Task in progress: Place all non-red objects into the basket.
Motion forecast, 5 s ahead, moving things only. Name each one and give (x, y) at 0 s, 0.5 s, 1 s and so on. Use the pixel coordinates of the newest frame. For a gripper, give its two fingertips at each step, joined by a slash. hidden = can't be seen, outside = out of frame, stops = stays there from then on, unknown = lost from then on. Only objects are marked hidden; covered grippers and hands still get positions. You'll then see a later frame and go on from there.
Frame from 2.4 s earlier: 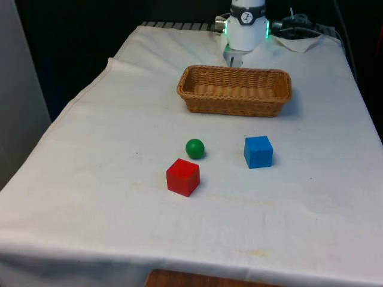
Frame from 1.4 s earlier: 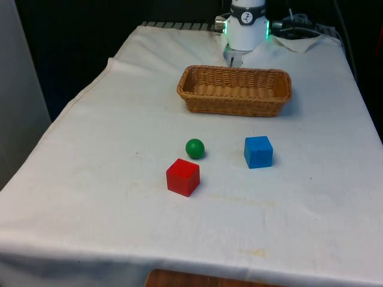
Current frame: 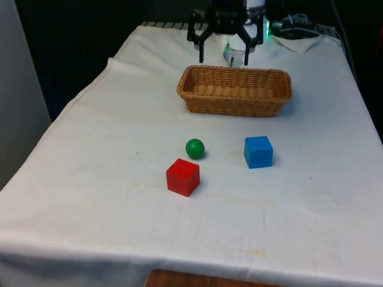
green ball: (195, 149) (195, 149) (195, 149) (195, 149) (195, 149) (195, 149) (195, 149) (194, 142) (194, 133) (193, 124) (192, 100)
black two-finger gripper: (201, 62)/(246, 65) (186, 75)/(229, 79) (171, 88)/(212, 94) (169, 108)/(211, 111) (169, 127)/(211, 129) (171, 139)/(212, 140) (173, 147)/(213, 148) (176, 144)/(211, 144) (179, 137)/(208, 138) (182, 131)/(205, 131) (181, 108)/(204, 107)

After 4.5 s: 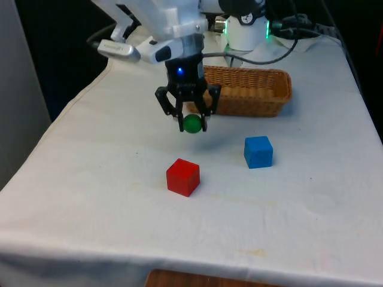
green ball: (193, 124) (192, 100) (190, 76) (191, 56) (194, 43) (196, 30) (199, 25) (203, 24) (208, 30) (216, 42) (217, 52)
black two-finger gripper: (182, 131)/(205, 131) (181, 108)/(204, 107) (180, 84)/(203, 84) (180, 65)/(203, 64) (183, 52)/(206, 51) (186, 39)/(208, 37) (189, 33)/(211, 32) (193, 31)/(214, 31) (199, 37)/(219, 37) (207, 50)/(227, 48) (209, 59)/(227, 58)

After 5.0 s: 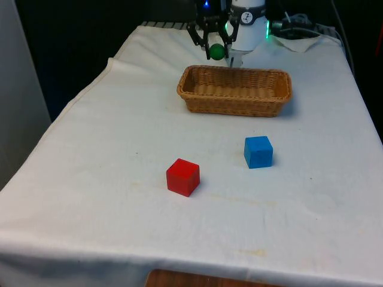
green ball: (217, 52) (214, 60) (213, 74) (216, 85) (218, 82) stops
black two-finger gripper: (209, 59)/(227, 58) (205, 68)/(224, 67) (203, 79)/(223, 80) (197, 76)/(230, 77) (206, 75)/(241, 77) (217, 78)/(255, 80) (227, 86)/(267, 86) (230, 92)/(271, 92) (227, 95)/(269, 93) (225, 98)/(266, 96) (227, 106)/(269, 105)

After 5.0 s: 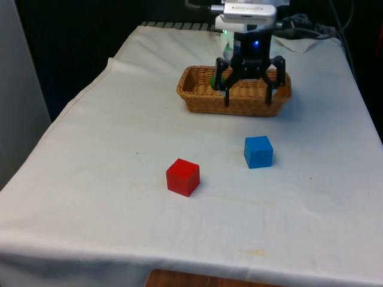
blue cube: (259, 152) (259, 152) (259, 152) (259, 152) (259, 152) (260, 152) (262, 149) (263, 131) (262, 109) (260, 90) (255, 81)
black two-finger gripper: (227, 106)/(269, 105) (234, 121)/(276, 118) (243, 137)/(285, 132) (246, 148)/(287, 142) (246, 156)/(286, 148) (250, 161)/(282, 155) (253, 160)/(279, 155) (255, 142)/(280, 138) (254, 120)/(280, 115) (251, 101)/(277, 96) (246, 91)/(273, 87)

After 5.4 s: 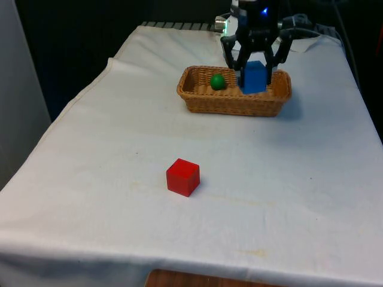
blue cube: (252, 78) (252, 64) (254, 49) (254, 41) (254, 39) (253, 40) (250, 45) (249, 52) (248, 67) (247, 77) (247, 83)
black two-finger gripper: (242, 87)/(269, 84) (241, 73)/(269, 70) (242, 59)/(269, 55) (242, 51)/(269, 48) (243, 48)/(269, 45) (242, 49)/(267, 46) (239, 53)/(263, 51) (238, 59)/(261, 59) (238, 73)/(260, 73) (237, 82)/(258, 83) (233, 81)/(262, 82)

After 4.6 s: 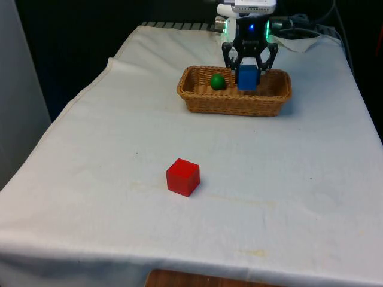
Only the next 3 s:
blue cube: (247, 78) (248, 83) (248, 87) stops
black two-finger gripper: (236, 83)/(258, 84) (232, 80)/(263, 82) (231, 72)/(267, 73) (231, 69)/(270, 71) (231, 60)/(272, 61) (231, 40)/(272, 42) (233, 21)/(272, 22)

